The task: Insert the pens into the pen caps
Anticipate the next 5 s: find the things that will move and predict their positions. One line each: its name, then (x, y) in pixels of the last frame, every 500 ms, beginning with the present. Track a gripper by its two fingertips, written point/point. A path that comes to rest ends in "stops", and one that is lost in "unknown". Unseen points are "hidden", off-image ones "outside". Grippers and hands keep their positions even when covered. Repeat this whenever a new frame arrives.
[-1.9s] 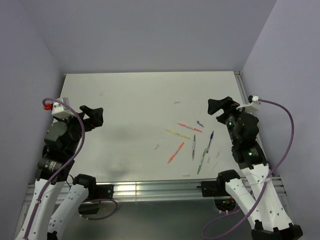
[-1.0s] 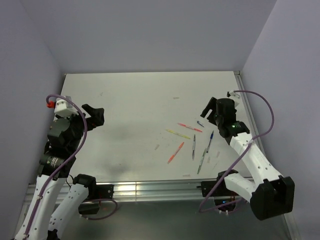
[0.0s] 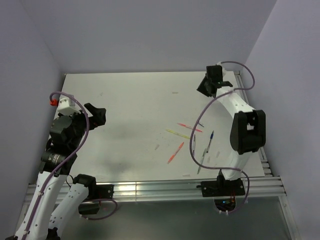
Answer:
clear pen cap: (175, 92) (175, 90) (175, 88) (175, 85) (175, 85) (175, 84) (175, 86) hidden (181, 89) (179, 88) (178, 87)
robot's left gripper: (87, 113)/(104, 109) (88, 114)/(106, 109) (89, 114)/(107, 109) (90, 114)/(108, 110) (91, 114)/(108, 110) (92, 115)/(109, 110) stops
robot's right gripper: (199, 90)/(202, 92) (178, 77)/(178, 77) (171, 71)/(171, 71) (172, 76)/(172, 76) (174, 78)/(174, 78) (175, 81)/(175, 81) (174, 85)/(174, 85) (174, 90)/(174, 90) (176, 70)/(177, 72) (179, 78)/(179, 78) (176, 77)/(176, 77)

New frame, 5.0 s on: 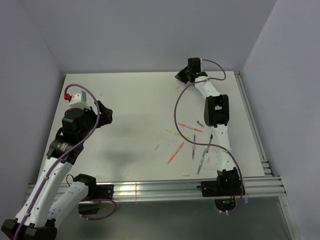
clear pen cap: (178, 87) (177, 87) (175, 86) (174, 86) (173, 91) (165, 96) (157, 98) (151, 100) (146, 101) (144, 103) (143, 105)
robot's left gripper: (94, 115)/(111, 110) (94, 115)/(111, 110) (94, 115)/(111, 110) (94, 115)/(111, 110) (94, 115)/(111, 110) (94, 115)/(111, 111) (97, 114)/(113, 109) (117, 104)/(127, 98) (135, 96)/(146, 91) (137, 101)/(145, 97) (139, 104)/(144, 101)
robot's right gripper: (176, 77)/(176, 77) (175, 80)/(175, 80) (175, 82)/(175, 82) (174, 83)/(174, 83) (175, 91)/(175, 91) (173, 101)/(173, 101) (160, 83)/(163, 84) (169, 94)/(172, 95) (174, 104)/(176, 105) stops

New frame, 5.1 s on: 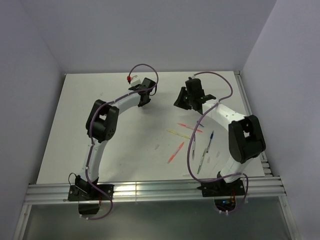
robot's left gripper: (140, 104)/(143, 102) (143, 109)/(143, 109) (145, 131)/(148, 131) (143, 138)/(148, 137) (139, 138)/(143, 138) (140, 140)/(143, 140) (148, 139)/(149, 139) (149, 136)/(149, 136) (146, 134)/(146, 134) (142, 132)/(142, 131) (142, 129)/(143, 129)

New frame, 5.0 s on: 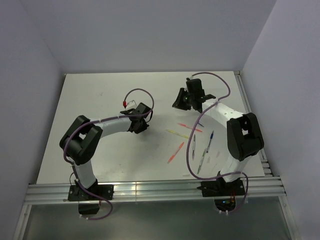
robot's right gripper: (173, 106)/(175, 106) (163, 109)/(163, 109) (155, 115)/(155, 115) (149, 117)/(149, 117) (149, 119)/(149, 119) (149, 120)/(149, 120) (149, 122)/(149, 122) (149, 123)/(149, 123) (149, 124)/(149, 124) stops

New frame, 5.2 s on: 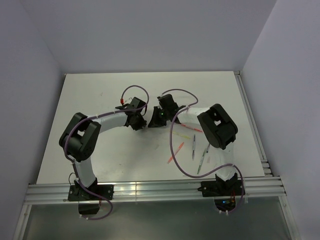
clear pen cap: (146, 127) (142, 127) (145, 126) (147, 126) (148, 126) (149, 126) (150, 127) (151, 127) (149, 124) (146, 119) (144, 120)
robot's left gripper: (141, 128)/(143, 126) (137, 125)/(141, 123) (131, 124)/(145, 120) (144, 117)/(157, 116) (145, 123)/(153, 124) (147, 124)/(152, 124) (147, 125)/(153, 125) (150, 125)/(153, 126) (150, 127)/(150, 127) (147, 116)/(147, 116) (144, 118)/(145, 118)
robot's right gripper: (149, 126)/(149, 126) (154, 123)/(154, 123) (171, 109)/(171, 109) (176, 106)/(176, 106) (178, 105)/(178, 105) (179, 105)/(179, 105) (179, 105)/(179, 105) (180, 105)/(180, 105) (181, 105)/(181, 105) (187, 109)/(187, 109) (188, 116)/(188, 116)

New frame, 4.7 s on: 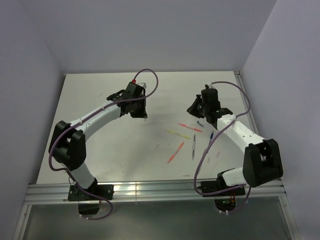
clear pen cap: (145, 119) (144, 121) (144, 121) (144, 122) (145, 122) (145, 122) (145, 122) (145, 120) (148, 102) (150, 85) (153, 83)
orange highlighter pen: (175, 152) (175, 152) (175, 152) (175, 152) (175, 152) (176, 153) (176, 153) (175, 151) (166, 132) (158, 114) (157, 109)
robot's left gripper: (146, 117)/(146, 117) (144, 119)/(144, 119) (144, 119)/(145, 119) (145, 119)/(146, 119) (145, 119)/(146, 119) (145, 120)/(146, 119) (145, 120)/(146, 120) (145, 120)/(146, 120) (147, 100)/(147, 100) (149, 73)/(149, 73) (153, 81)/(153, 81)
robot's right gripper: (188, 110)/(188, 110) (184, 121)/(185, 122) (180, 136)/(180, 136) (179, 143)/(183, 145) (179, 145)/(183, 147) (177, 145)/(181, 147) (177, 147)/(180, 149) (178, 148)/(178, 148) (161, 118)/(161, 118) (154, 105)/(154, 105) (155, 102)/(155, 102)

